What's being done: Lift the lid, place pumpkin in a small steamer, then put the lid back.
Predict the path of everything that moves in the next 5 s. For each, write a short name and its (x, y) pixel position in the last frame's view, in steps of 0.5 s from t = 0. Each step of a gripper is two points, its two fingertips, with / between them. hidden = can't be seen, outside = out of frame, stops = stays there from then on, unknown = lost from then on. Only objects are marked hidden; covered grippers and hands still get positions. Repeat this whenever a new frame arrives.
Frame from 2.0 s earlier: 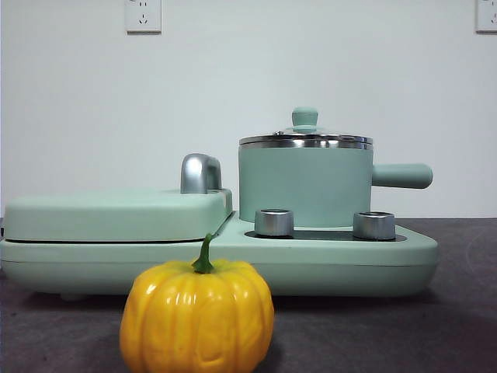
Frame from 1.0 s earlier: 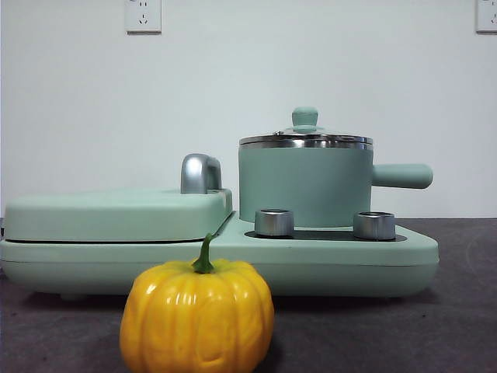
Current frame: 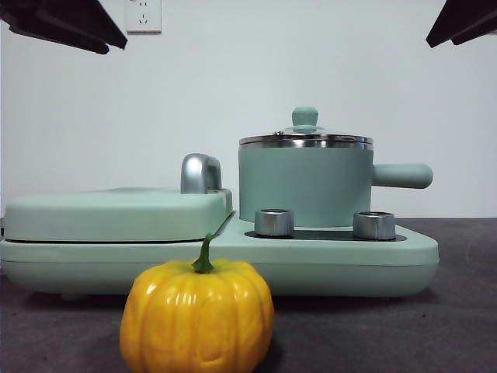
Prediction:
glass lid with green knob: (306, 131) (306, 131) (306, 131) (306, 131) (306, 131) (306, 131) (306, 131) (306, 131) (307, 129) (299, 92) (241, 52)
left gripper: (125, 44)/(107, 51) (161, 22)/(141, 31) (231, 48)/(209, 59) (282, 72)/(258, 82) (321, 94)/(295, 101) (328, 110)/(302, 116) (324, 119)/(298, 124) (322, 120)/(301, 124) (321, 118)/(302, 122) (313, 75)/(293, 81) (257, 27)/(238, 34)
right gripper: (429, 44)/(454, 42) (427, 41)/(454, 41) (423, 30)/(451, 32) (423, 29)/(451, 31) (422, 29)/(451, 31) (422, 29)/(451, 31) (422, 29)/(451, 31) (422, 29)/(451, 31) (422, 29)/(451, 31) (421, 29)/(450, 31) (406, 28)/(432, 33)

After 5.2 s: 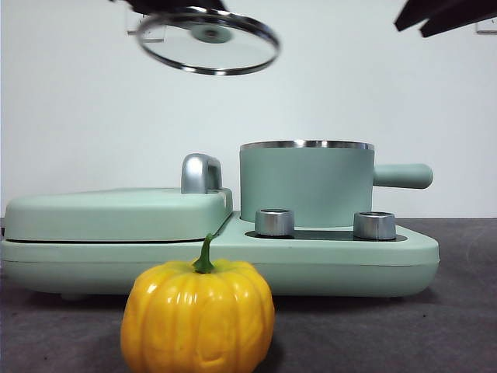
glass lid with green knob: (209, 40) (106, 35) (66, 19) stops
small yellow-orange pumpkin: (197, 317) (197, 317) (197, 317) (197, 317) (197, 317) (201, 320) (215, 269) (264, 139) (334, 67) (367, 55) (333, 79)
left gripper: (226, 12)/(208, 19) (123, 4)/(110, 13) (79, 0)/(70, 0) stops
right gripper: (397, 27)/(422, 34) (323, 19)/(345, 37) (229, 110)/(256, 122) (200, 218)/(232, 208) (188, 295)/(222, 272) (193, 319)/(238, 293) (201, 248)/(268, 236) (242, 104)/(320, 110) (308, 37)/(384, 42) (342, 34)/(409, 33) (310, 63)/(365, 62)

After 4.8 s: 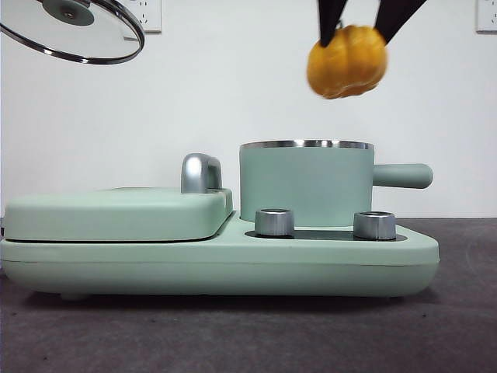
glass lid with green knob: (64, 22) (64, 22) (64, 22) (64, 22) (64, 23) (62, 26) (62, 26) (74, 23) (127, 29) (211, 45) (274, 74)
small yellow-orange pumpkin: (347, 61) (308, 109) (301, 147) hidden hidden hidden hidden hidden hidden hidden hidden
left gripper: (78, 0)/(68, 0) (78, 0)/(68, 0) (78, 0)/(68, 0) (78, 0)/(68, 0) (77, 0)/(68, 0) (76, 0)/(66, 1) (76, 0)/(66, 1) (89, 0)/(79, 0) (144, 7)/(131, 9) (226, 21)/(210, 27) (288, 52)/(268, 58)
right gripper: (325, 44)/(382, 44) (286, 95)/(337, 95) (279, 135)/(325, 136) (273, 160)/(316, 161) (271, 173)/(315, 177) (267, 131)/(318, 142) (282, 36)/(330, 53) (331, 16)/(379, 33) (368, 12)/(416, 30) outside outside

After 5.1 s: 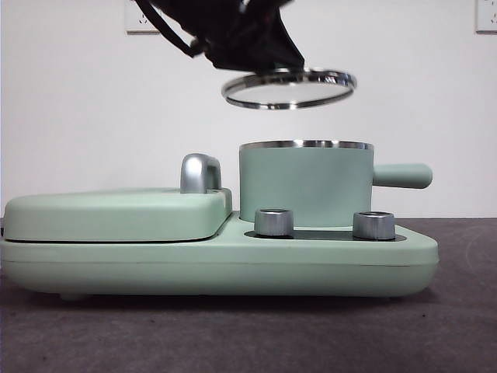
glass lid with green knob: (289, 84) (300, 98) (304, 118) (305, 129) stops
left gripper: (303, 63)/(283, 69) (313, 81)/(294, 87) (318, 103)/(299, 108) (319, 116)/(300, 120) (320, 118)/(301, 121) (320, 117)/(301, 121) (318, 114)/(300, 118) (320, 117)/(301, 120) (320, 120)/(300, 123) (317, 120)/(292, 125) (277, 100)/(245, 114)

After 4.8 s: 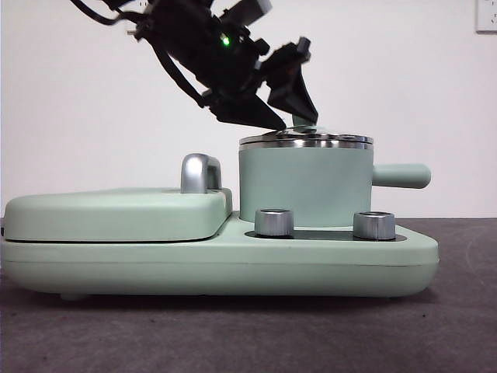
left gripper: (316, 120)/(285, 127) (229, 77)/(197, 99) (134, 96)/(98, 124) (99, 100)/(92, 108) (94, 102)/(88, 110) (4, 92)/(0, 99) outside outside outside outside outside
right gripper: outside (472, 33)/(495, 54) (367, 70)/(413, 91) (373, 78)/(383, 85) (373, 75)/(380, 82) (373, 75)/(380, 82) (373, 75)/(380, 82) (373, 75)/(380, 82) (377, 72)/(384, 78) outside outside

